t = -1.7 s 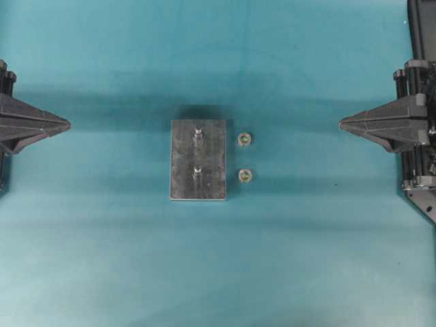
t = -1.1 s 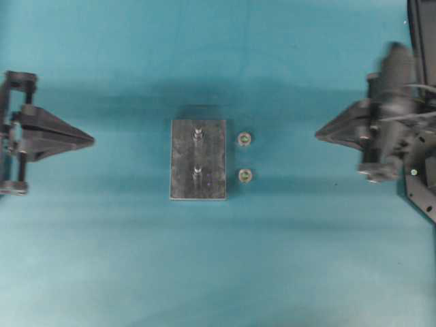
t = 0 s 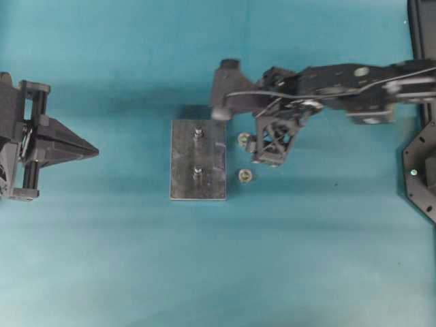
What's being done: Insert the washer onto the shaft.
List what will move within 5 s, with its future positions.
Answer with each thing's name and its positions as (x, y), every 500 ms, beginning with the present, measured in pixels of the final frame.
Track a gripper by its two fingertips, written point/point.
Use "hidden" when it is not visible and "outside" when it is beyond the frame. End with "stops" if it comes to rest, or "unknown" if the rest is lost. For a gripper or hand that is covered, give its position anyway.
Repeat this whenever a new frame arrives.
robot's right gripper: (250, 147)/(256, 110) (242, 152)/(247, 117) (238, 153)/(244, 119) (242, 152)/(247, 119) (244, 146)/(247, 129) (249, 140)/(252, 127) (226, 122)/(228, 108) (199, 127)/(201, 112) (197, 131)/(199, 117) (197, 131)/(199, 116) (197, 146)/(201, 115)

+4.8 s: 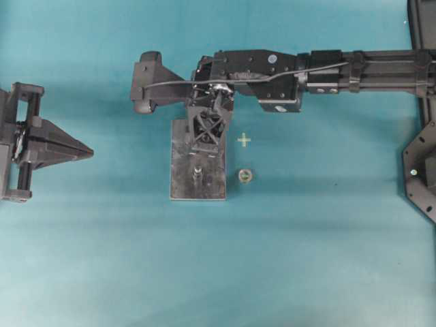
robot's right gripper: (198, 139)/(202, 102) (198, 133)/(203, 102) (219, 148)/(223, 118) (242, 184)/(246, 153) (245, 187)/(250, 157) (242, 190)/(247, 161) (246, 181)/(248, 168) (241, 185)/(242, 171) (211, 171)/(211, 155) (201, 171)/(202, 155) (200, 175)/(201, 160)

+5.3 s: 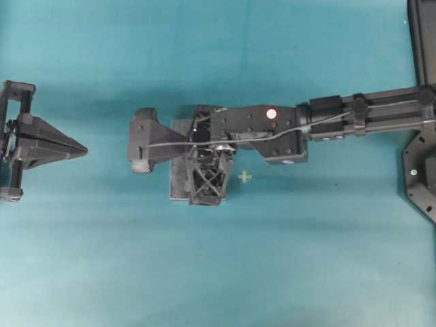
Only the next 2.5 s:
robot's left gripper: (82, 143)/(82, 146) (81, 142)/(80, 145) (80, 142)/(80, 145) (79, 142)/(79, 144) (69, 140)/(69, 142) (69, 142)/(69, 144)
robot's right gripper: (196, 179)/(198, 153) (195, 191)/(198, 160) (201, 176)/(204, 145) (214, 177)/(216, 144) (214, 172)/(217, 138) (225, 175)/(229, 141)

